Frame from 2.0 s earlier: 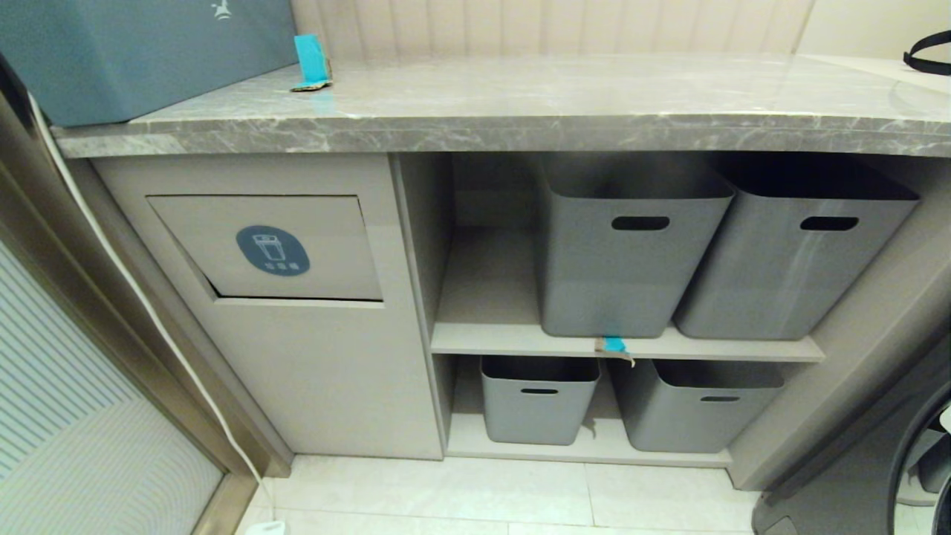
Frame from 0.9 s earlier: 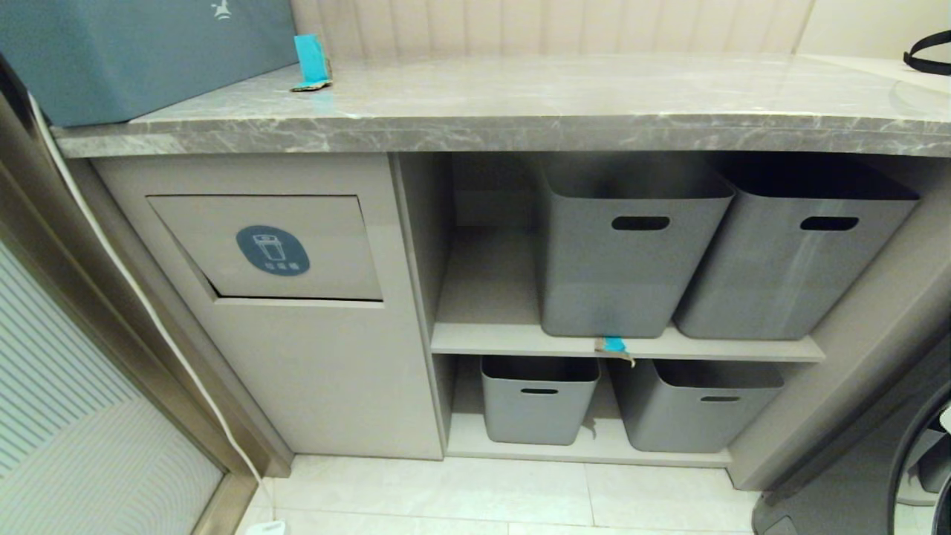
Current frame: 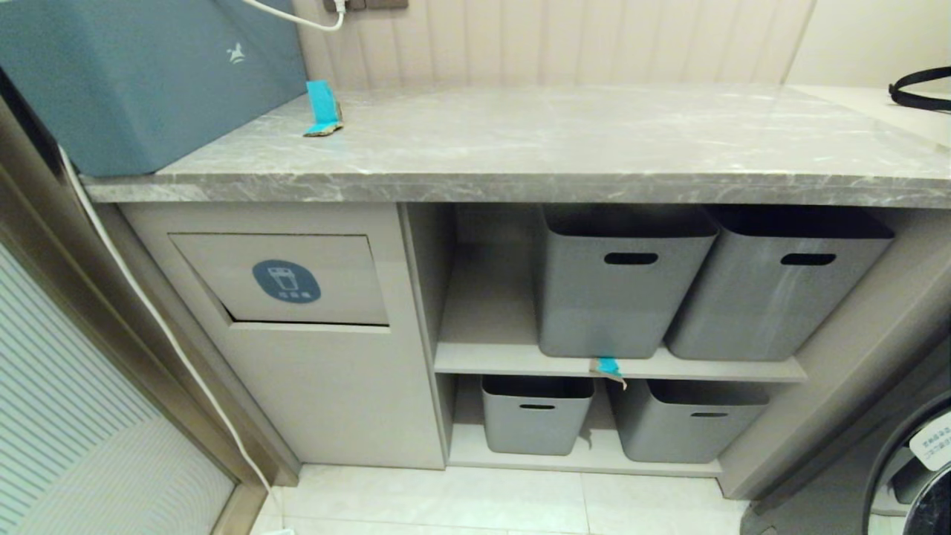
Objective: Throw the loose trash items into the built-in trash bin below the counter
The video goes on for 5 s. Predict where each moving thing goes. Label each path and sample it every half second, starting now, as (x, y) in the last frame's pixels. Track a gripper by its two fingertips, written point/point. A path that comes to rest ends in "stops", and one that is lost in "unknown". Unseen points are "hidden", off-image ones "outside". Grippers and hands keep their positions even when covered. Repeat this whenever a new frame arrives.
blue and brown cardboard scrap: (324, 110) (338, 159) (350, 205) (359, 241) (367, 268) (369, 278) (364, 290) (353, 315) (348, 326) stops
blue and brown cardboard scrap: (608, 370) (600, 392) (593, 414) (588, 432) (584, 445) (582, 450) (583, 465) (589, 497) (591, 510) stops
trash bin flap with blue label: (285, 279) (301, 312) (315, 343) (328, 367) (337, 386) (340, 394) (335, 409) (321, 442) (315, 455) stops
robot's left gripper: outside outside outside outside outside outside outside outside outside outside (137, 313)/(139, 313)

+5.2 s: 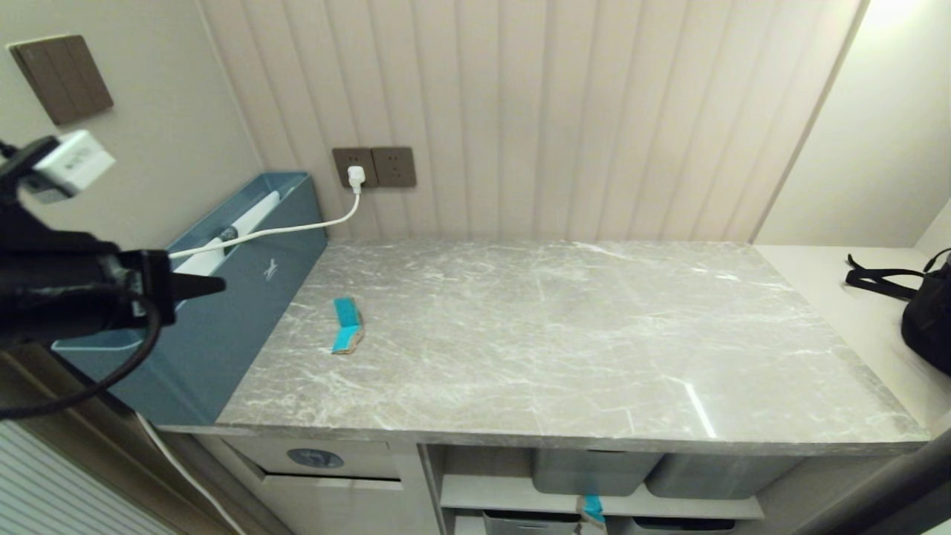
blue and brown cardboard scrap: (348, 327) (348, 327) (348, 327) (348, 327) (348, 327) (347, 327) (347, 326) (343, 320) (329, 312) (283, 320) (173, 380)
robot's left gripper: (222, 277)/(224, 277) (290, 297)/(329, 298) (314, 284)/(364, 283) (322, 293)/(373, 291) (323, 299)/(375, 297) (329, 299)/(368, 297) (353, 302)/(355, 302) (353, 298)/(355, 298) (339, 285)/(341, 285) (323, 300)/(325, 299) (224, 309)/(226, 308)

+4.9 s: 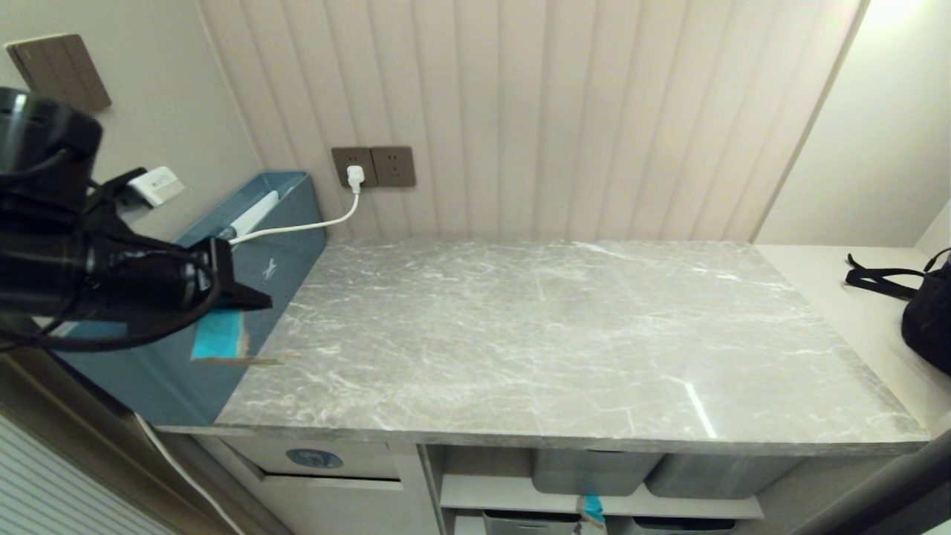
blue and brown cardboard scrap: (224, 336) (122, 425) hidden hidden hidden hidden hidden hidden hidden hidden hidden
blue and brown cardboard scrap: (591, 511) (591, 511) (591, 511) (591, 511) (591, 511) (594, 507) (599, 499) (604, 491) (611, 474) (620, 456) (627, 442)
trash bin flap with blue label: (315, 456) (315, 456) (315, 456) (315, 456) (315, 456) (311, 450) (302, 437) (293, 423) (276, 398) (257, 371) (242, 348)
robot's left gripper: (268, 297)/(271, 296) (113, 412)/(116, 412) outside outside stops

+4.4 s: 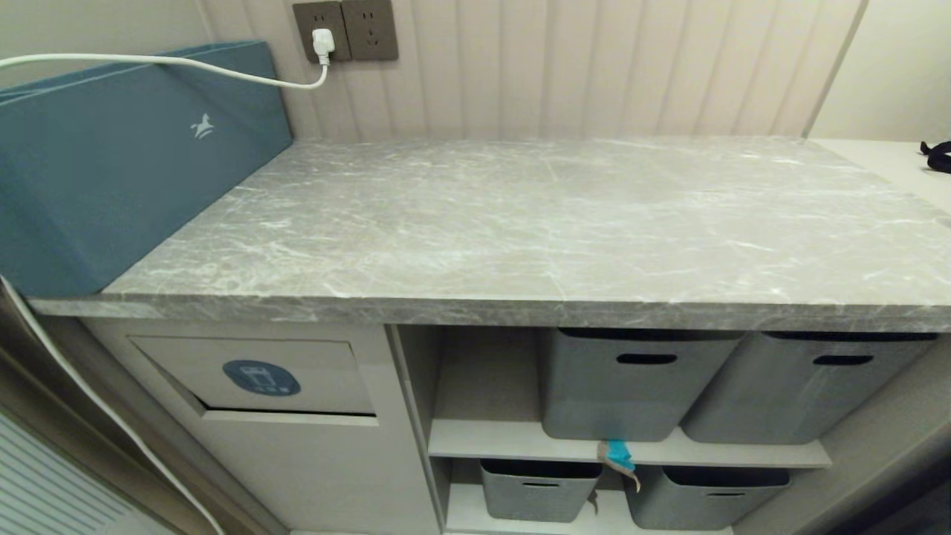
blue and brown cardboard scrap: hidden hidden hidden (27, 516) (190, 355) (221, 369) (253, 383) (268, 362) (273, 355) (290, 342) hidden
blue and brown cardboard scrap: (618, 459) (625, 445) (632, 431) (639, 418) stops
trash bin flap with blue label: (260, 376) (245, 353) (231, 329) (217, 308) (217, 308) (218, 305) (221, 299) (228, 287) (230, 282) (232, 278) (228, 287)
robot's left gripper: outside outside outside (29, 425)/(32, 424) (178, 281)/(180, 280) (205, 298)/(207, 297) (238, 319)/(240, 319) (250, 305)/(252, 305) (255, 302)/(256, 301) (244, 302)/(274, 289) (229, 315)/(272, 297)

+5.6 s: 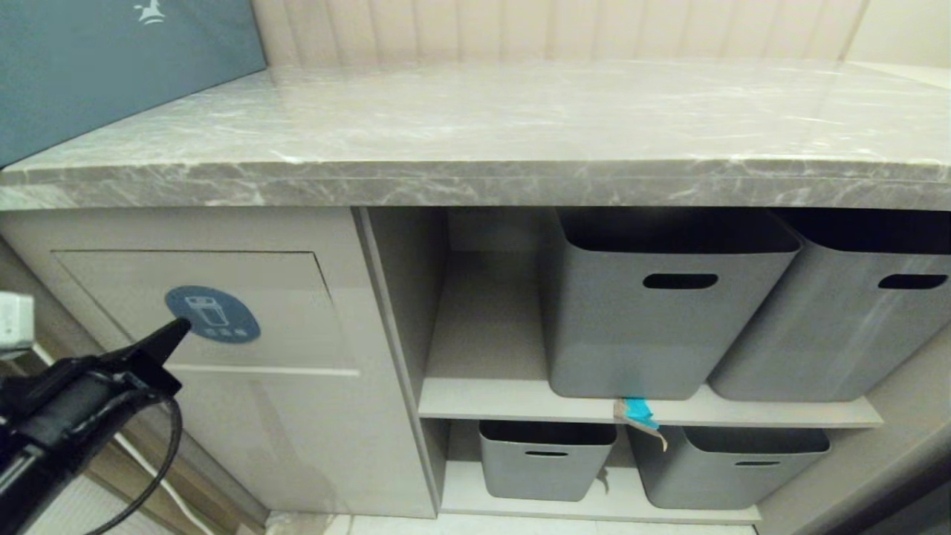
robot's left gripper: (183, 322)/(185, 321) (65, 406)/(67, 406) outside outside outside stops
robot's right gripper: outside outside outside outside outside outside (730, 443)/(734, 459) (673, 398)/(689, 450) (654, 382)/(668, 448) (647, 382)/(663, 451) (645, 390)/(656, 438)

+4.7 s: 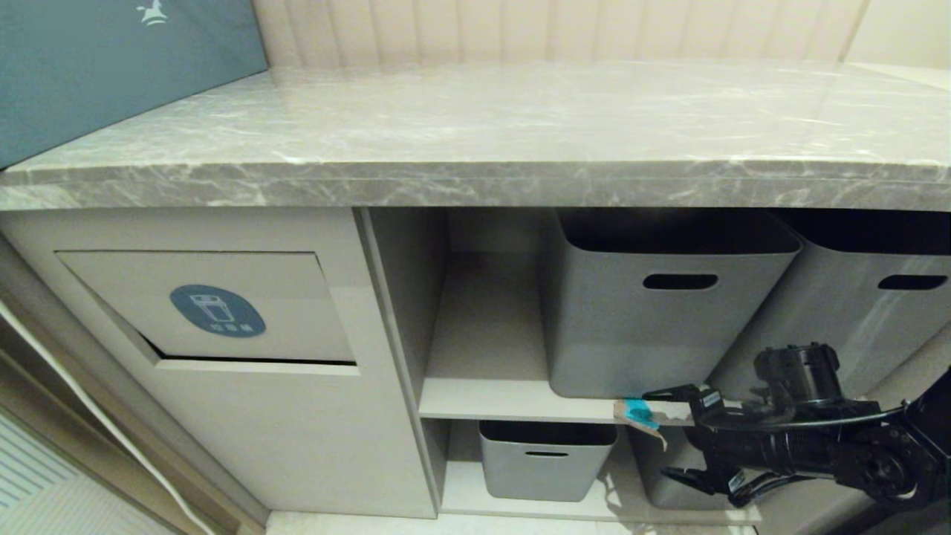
blue and brown cardboard scrap: (639, 418) (639, 418) (641, 418) (661, 450) (696, 523) (691, 523) hidden hidden hidden (722, 492) (717, 481)
robot's right gripper: (645, 379)/(660, 449) (642, 396)/(650, 431) (643, 419)/(644, 421) (659, 462)/(659, 465) (673, 475)/(673, 478) (681, 477)/(681, 480) (700, 500)/(701, 503) (713, 490)/(714, 492) (715, 467)/(716, 469) (717, 441)/(718, 444) (708, 426)/(710, 429)

